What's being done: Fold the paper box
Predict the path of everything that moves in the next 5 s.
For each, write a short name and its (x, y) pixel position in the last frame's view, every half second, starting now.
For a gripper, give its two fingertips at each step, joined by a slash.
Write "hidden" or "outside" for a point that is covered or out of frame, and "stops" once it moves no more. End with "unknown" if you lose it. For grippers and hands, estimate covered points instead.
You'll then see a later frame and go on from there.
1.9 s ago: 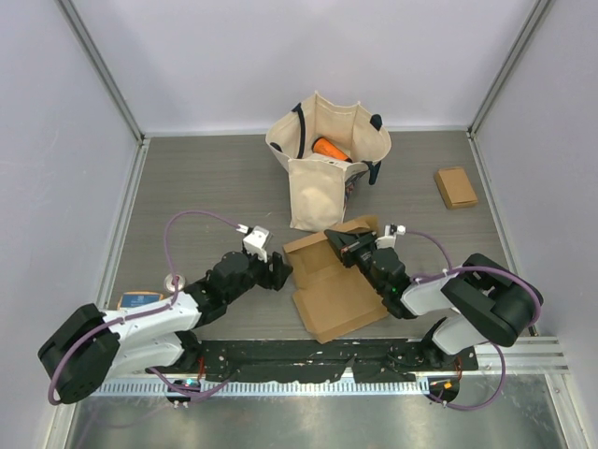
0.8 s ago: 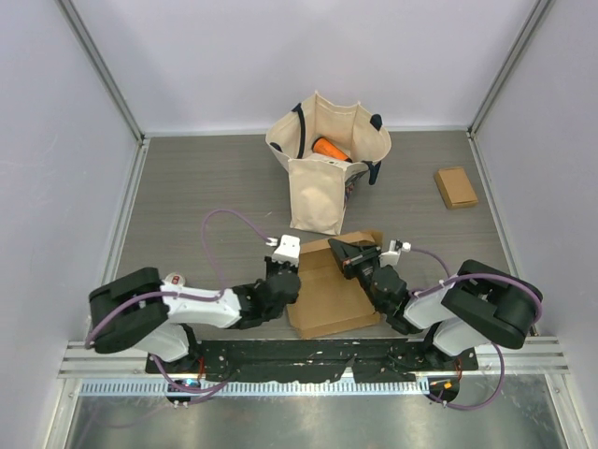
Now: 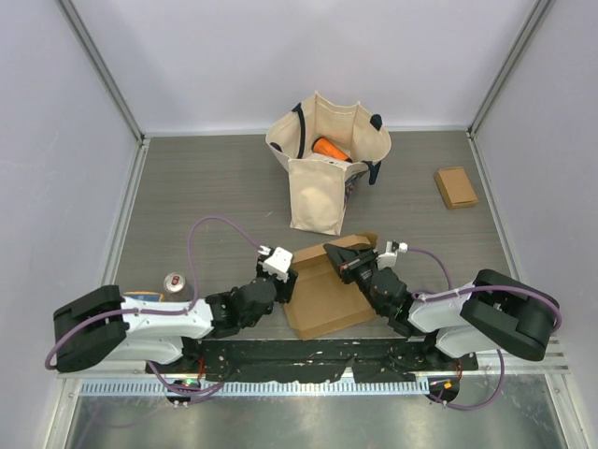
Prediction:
large brown cardboard box: (330, 287) (328, 286) (326, 283) (324, 279) (320, 274) (317, 272) (316, 272) (315, 271) (316, 265) stops
robot's left gripper: (281, 266)/(297, 274) (270, 271)/(280, 276) (266, 273)/(280, 280) (281, 263)/(284, 264) (279, 253)/(279, 253) (276, 244)/(277, 244) (269, 249)/(284, 250) (262, 246)/(283, 249) (267, 244)/(283, 247) (266, 232)/(286, 236) (262, 235)/(276, 238)
robot's right gripper: (325, 246)/(325, 246) (325, 246)/(325, 246) (323, 245)/(323, 246) (324, 242)/(324, 242) (321, 239)/(321, 240) (317, 234)/(317, 235) (318, 236)/(318, 236) (319, 237)/(319, 237) (332, 241)/(343, 252) (357, 239)/(382, 243) (357, 235)/(379, 239)

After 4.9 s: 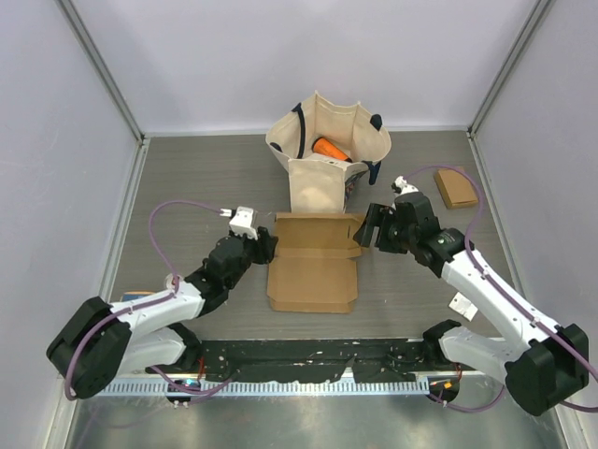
robot's left gripper: (262, 234)/(276, 237) (269, 233)/(283, 236) (276, 230)/(278, 231) (279, 231)/(280, 231) (276, 235)/(277, 235) (271, 239)/(272, 239) (267, 236)/(268, 236) (270, 237)/(271, 237) stops
robot's right gripper: (356, 237)/(379, 241) (354, 227)/(377, 230) (344, 217)/(364, 219) (342, 216)/(357, 218) (340, 221)/(349, 225) (342, 225)/(349, 234) (358, 262)/(361, 262) (356, 255)/(357, 255) (343, 252)/(344, 252) (337, 249)/(348, 251) (364, 262)/(364, 262)

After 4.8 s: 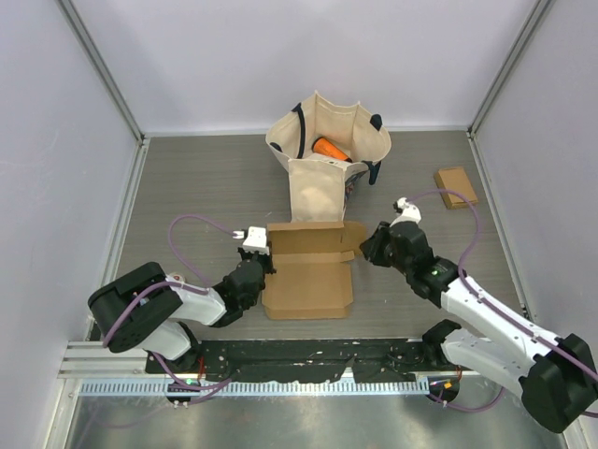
robot's right gripper: (360, 247)/(365, 247) (363, 264)/(363, 264) (354, 255)/(354, 255) (341, 259)/(341, 259) (338, 251)/(344, 252) (358, 221)/(370, 217) (353, 235)/(353, 235) (351, 244)/(352, 244) (356, 237)/(370, 243) (367, 245)/(382, 247) (345, 257)/(358, 255)

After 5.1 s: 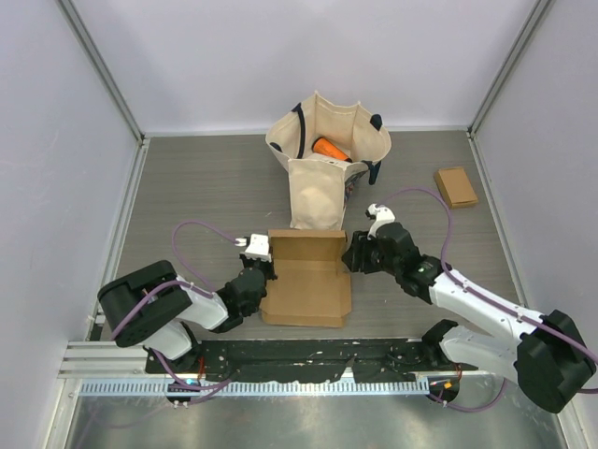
robot's left gripper: (270, 246)/(271, 246) (271, 246)/(271, 246) (270, 246)/(271, 246) (271, 246)/(272, 247) (269, 247)/(270, 247) (271, 248)/(271, 248) (271, 247)/(272, 248) (272, 247)/(273, 247) (268, 245)/(277, 246) (272, 260)/(290, 267) (310, 314)/(313, 345)
robot's right gripper: (343, 258)/(357, 256) (343, 253)/(356, 249) (337, 248)/(348, 243) (343, 240)/(345, 239) (340, 238)/(340, 238) (344, 242)/(345, 242) (333, 250)/(352, 245) (342, 284)/(361, 285) (341, 295)/(343, 296) (339, 297)/(339, 297) (339, 304)/(339, 304)

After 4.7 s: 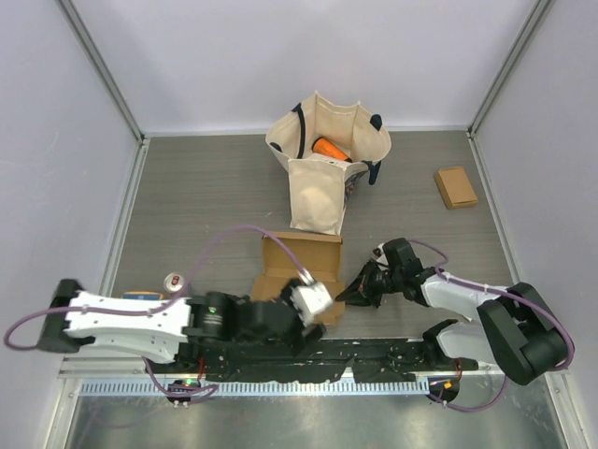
large brown cardboard box: (300, 278) (302, 276) (303, 275) (311, 272) (318, 247) (278, 248) (282, 258) (285, 256) (266, 270) (262, 272) (263, 277)
small white packet: hidden hidden (463, 306) (463, 306) (463, 306) (463, 306) (462, 298) (462, 290) (424, 267) (330, 294) (271, 280)
robot's left gripper: (306, 304)/(322, 332) (311, 309)/(311, 333) (312, 319)/(312, 319) (315, 278)/(315, 279) (308, 226)/(308, 226) (281, 207)/(281, 207) (280, 217)/(280, 217) (264, 215)/(264, 215) (256, 225)/(257, 225) (252, 226)/(252, 225) (252, 237)/(252, 237)
robot's right gripper: (337, 300)/(337, 301) (339, 303)/(339, 303) (345, 268)/(360, 281) (443, 240)/(463, 270) (467, 274)/(475, 305) (454, 282)/(469, 311) (455, 284)/(467, 312) (460, 289)/(461, 292) (425, 268)/(425, 268) (325, 298)/(325, 298) (270, 290)/(286, 273)

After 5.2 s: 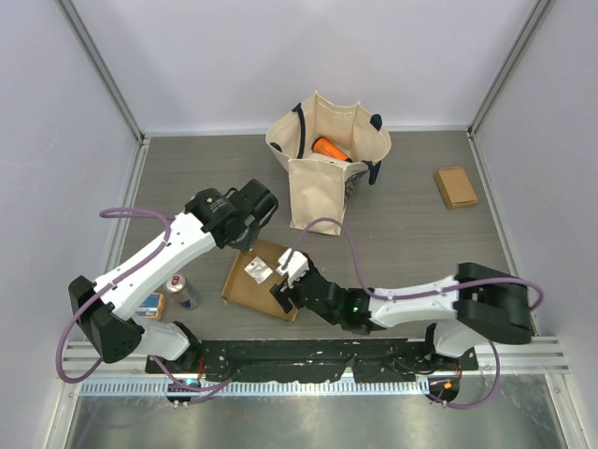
large brown cardboard box: (263, 280) (263, 283) (268, 279) (273, 275) (285, 269) (295, 268) (301, 268) (306, 261) (310, 256) (305, 259) (309, 273)
small white packet: (258, 270) (251, 275) (254, 274) (257, 273) (266, 275) (274, 280) (279, 282) (285, 275) (289, 269) stops
robot's left gripper: (253, 237)/(253, 237) (252, 238)/(252, 238) (252, 242)/(252, 242) (246, 248)/(258, 216) (228, 263)/(254, 255) (241, 231)/(268, 235) (264, 232)/(275, 237) (270, 228)/(271, 228) (272, 222)/(273, 222) (270, 227)/(270, 227) (275, 251)/(275, 251)
robot's right gripper: (273, 288)/(291, 268) (307, 294)/(327, 272) (309, 271)/(319, 264) (314, 259)/(314, 258) (336, 253)/(337, 252) (340, 254)/(340, 254) (341, 255)/(341, 255) (344, 250)/(344, 250) (346, 231)/(347, 231) (344, 236)/(344, 236) (347, 250)/(348, 250)

